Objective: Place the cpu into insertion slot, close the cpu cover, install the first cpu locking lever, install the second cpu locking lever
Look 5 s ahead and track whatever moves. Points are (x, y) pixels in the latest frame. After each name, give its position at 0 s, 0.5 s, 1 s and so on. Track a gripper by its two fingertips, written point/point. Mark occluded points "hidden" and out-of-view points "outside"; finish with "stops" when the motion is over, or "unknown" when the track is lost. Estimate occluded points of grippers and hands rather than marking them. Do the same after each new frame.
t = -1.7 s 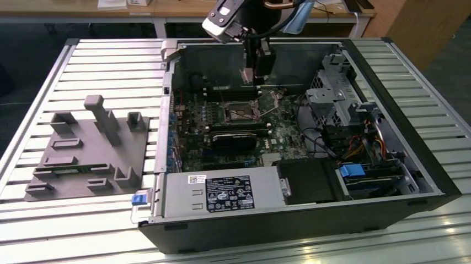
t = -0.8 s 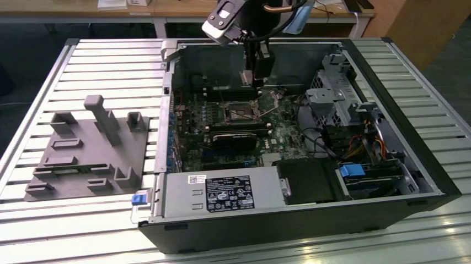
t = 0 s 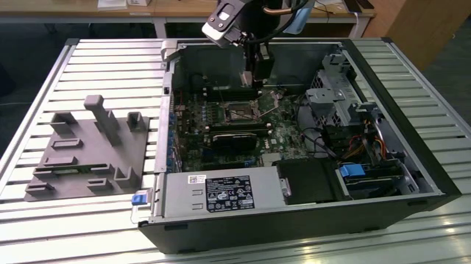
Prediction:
square silver CPU chip: (251, 78) (251, 79) (250, 80) (250, 81) (250, 82) (250, 84) (250, 85) (250, 86) stops
gripper: (256, 94)/(251, 79) (256, 94)/(251, 80) (256, 95)/(251, 81) (255, 96)/(250, 82) (255, 98)/(250, 83) (255, 99)/(250, 84) (255, 100)/(250, 85) (255, 101)/(250, 86) stops

